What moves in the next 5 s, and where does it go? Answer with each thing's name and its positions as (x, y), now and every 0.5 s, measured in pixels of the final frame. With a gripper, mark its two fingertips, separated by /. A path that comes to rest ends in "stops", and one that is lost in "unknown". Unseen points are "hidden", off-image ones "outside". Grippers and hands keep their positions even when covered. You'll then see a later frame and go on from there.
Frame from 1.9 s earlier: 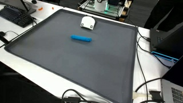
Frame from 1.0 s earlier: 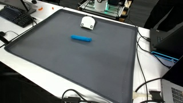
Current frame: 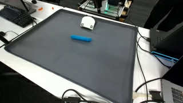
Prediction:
gripper: (96, 9)/(99, 13) (92, 14)/(90, 18) (90, 15)/(87, 20) (90, 14)/(88, 20) (91, 15)/(88, 21) (90, 18)/(87, 24) (89, 20)/(86, 25) (88, 21)/(86, 25) (87, 23)/(86, 24) (86, 22)/(85, 22) (87, 18)/(87, 18)

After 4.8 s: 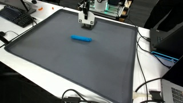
white dough scraper: (86, 18) (88, 21) (90, 23) (90, 26) (90, 27) (90, 28) (89, 31) (88, 34) (87, 36) (86, 38) (86, 39)
gripper: (86, 19)/(86, 19) (90, 18)/(90, 18) (91, 22)/(91, 23) (90, 27)/(91, 27) (90, 28)/(91, 28) (91, 28)/(91, 28) (91, 32)/(91, 32) (89, 34)/(89, 34) (87, 36)/(88, 36) (87, 37)/(87, 37) (87, 38)/(87, 38)

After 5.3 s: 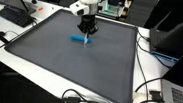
white dough scraper: (86, 39) (86, 39) (89, 38) (94, 38) (94, 36) (88, 34) (84, 33) (84, 35) (83, 36) (84, 37) (84, 38)
blue dough piece: (89, 40) (89, 40) (92, 40) (96, 41) stops
gripper: (87, 38)/(87, 38) (87, 37)/(88, 37) (90, 37)/(91, 37) (95, 37)/(95, 37) (95, 35)/(95, 35) (88, 33)/(89, 33) (85, 33)/(85, 33) (84, 34)/(85, 34) (84, 35)/(85, 35) (84, 36)/(85, 36) (85, 37)/(86, 37)

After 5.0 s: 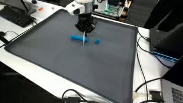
white dough scraper: (84, 38) (87, 38) (89, 37) (89, 35) (83, 33) (80, 33) (80, 34) (81, 36) (81, 36) (82, 36) (83, 36)
blue dough piece: (87, 39) (90, 40) (92, 40) stops
gripper: (85, 37)/(86, 37) (88, 37)/(89, 37) (90, 36)/(91, 36) (89, 34)/(90, 35) (84, 32)/(84, 32) (80, 32)/(81, 32) (81, 34)/(82, 34) (81, 35)/(82, 35) (82, 35)/(83, 35) (83, 35)/(84, 36) (84, 35)/(85, 35)

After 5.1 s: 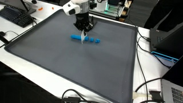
white dough scraper: (83, 36) (81, 34) (77, 31) (75, 32) (75, 33) (76, 34) (76, 35) (78, 35) (78, 33) (77, 28) (81, 22)
gripper: (84, 35)/(85, 35) (82, 33)/(83, 33) (77, 31)/(78, 31) (75, 31)/(76, 31) (76, 33)/(77, 33) (77, 34)/(77, 34) (77, 34)/(78, 34) (79, 34)/(80, 34) (79, 33)/(80, 33) (77, 28)/(77, 29) (81, 22)/(82, 22)

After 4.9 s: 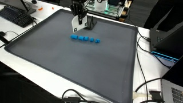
white dough scraper: (79, 23) (84, 18) (88, 16) (89, 17) (88, 18) (88, 20) (87, 21) (87, 22) stops
gripper: (80, 24)/(80, 24) (84, 19)/(84, 19) (88, 17)/(88, 18) (89, 18)/(89, 18) (88, 20)/(88, 20) (88, 20)/(87, 21) (87, 22)/(87, 22) stops

